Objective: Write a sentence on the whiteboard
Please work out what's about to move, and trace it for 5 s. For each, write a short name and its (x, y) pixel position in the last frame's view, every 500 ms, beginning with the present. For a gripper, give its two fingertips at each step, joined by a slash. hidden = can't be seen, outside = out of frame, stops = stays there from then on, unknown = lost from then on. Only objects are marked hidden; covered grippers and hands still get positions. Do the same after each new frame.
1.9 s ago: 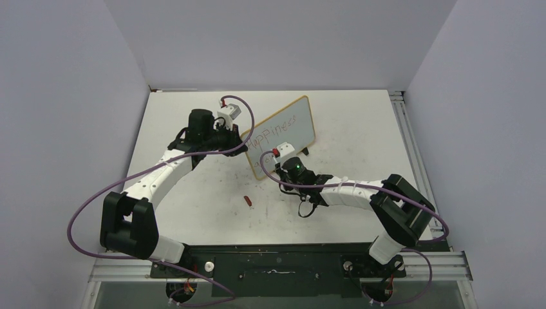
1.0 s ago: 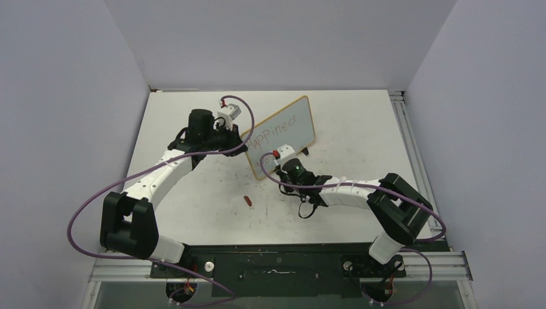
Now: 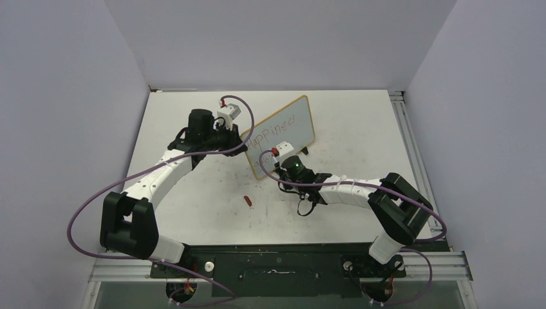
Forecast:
white marker pen: (277, 165) (278, 165) (278, 166) (279, 166) (278, 165) (277, 163) (277, 160) (280, 161) (286, 163) (291, 165) (285, 161)
robot's right gripper: (282, 176)/(285, 174) (282, 177)/(285, 175) (282, 178)/(285, 176) (283, 179)/(286, 177) (283, 177)/(287, 176) (282, 172)/(285, 170) (282, 172)/(285, 170) (282, 169)/(285, 167) (289, 175)/(292, 173) (293, 176)/(297, 174) (288, 171)/(291, 170)

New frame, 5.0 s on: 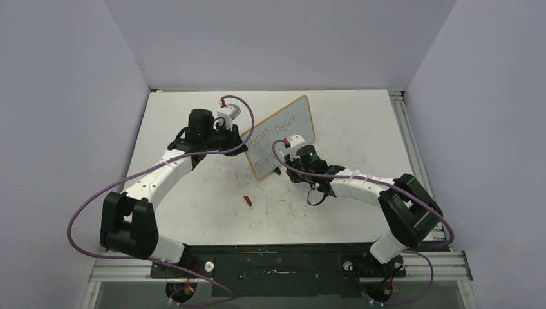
white marker pen: (285, 160) (284, 161) (282, 158) (281, 159) (281, 160) (281, 161) (282, 164) (282, 163) (287, 159) (292, 154) (293, 151)
robot's right gripper: (288, 171)/(291, 169) (287, 172)/(290, 171) (285, 169)/(288, 167) (285, 169)/(288, 168) (283, 172)/(286, 170) (285, 174)/(288, 172) (286, 176)/(289, 174) (287, 180)/(290, 178) (293, 171)/(296, 169) (296, 162)/(299, 161) (293, 163)/(296, 161)

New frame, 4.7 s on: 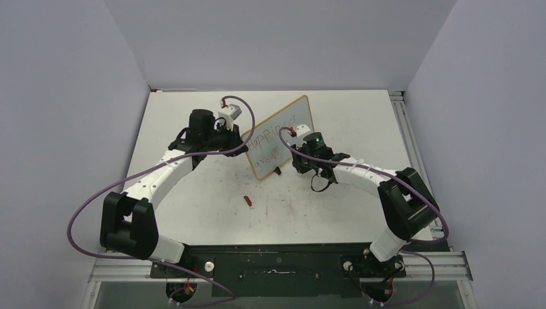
robot's right gripper: (294, 164)/(297, 162) (292, 164)/(296, 162) (294, 170)/(297, 168) (295, 175)/(298, 174) (294, 171)/(297, 170) (293, 168)/(296, 166) (294, 167)/(297, 165) (294, 166)/(297, 165) (295, 166)/(298, 165) stops

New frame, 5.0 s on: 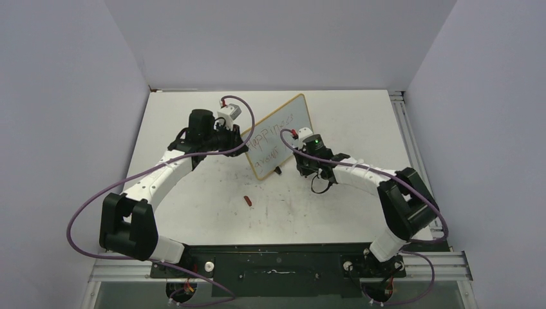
white marker pen: (296, 154) (293, 162) (289, 171) (290, 188) (293, 206) (295, 220) (297, 211) (299, 201) (299, 199) stops
robot's left gripper: (245, 147)/(248, 148) (235, 140)/(249, 146) (230, 140)/(249, 158) (269, 190)/(273, 217) (276, 207)/(276, 228) (281, 215)/(280, 229) (283, 223)/(283, 226) (276, 206)/(277, 209) stops
robot's right gripper: (299, 167)/(302, 166) (302, 163)/(305, 162) (288, 180)/(290, 178) (286, 211)/(288, 210) (287, 234)/(288, 233) (287, 237)/(288, 236) (286, 235)/(288, 234) (290, 206)/(299, 199) (289, 204)/(298, 196) (281, 209)/(286, 204) (282, 210)/(285, 207)

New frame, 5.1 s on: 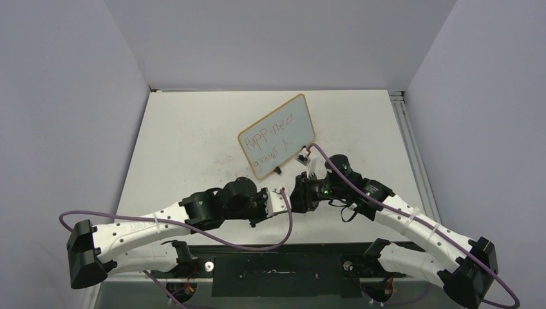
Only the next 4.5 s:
white marker pen: (299, 196) (301, 190) (313, 170) (318, 156) (312, 153) (310, 152) (308, 151) stops
robot's left gripper: (277, 209)/(277, 213) (270, 189)/(277, 214) (239, 146)/(258, 158) (232, 141)/(246, 145) (238, 141)/(248, 144) (242, 142)/(248, 144) stops
robot's right gripper: (282, 209)/(284, 207) (297, 190)/(300, 188) (314, 159)/(318, 158) (310, 153)/(313, 153) (306, 152)/(309, 151) (304, 152)/(307, 151) (302, 150)/(305, 149) stops

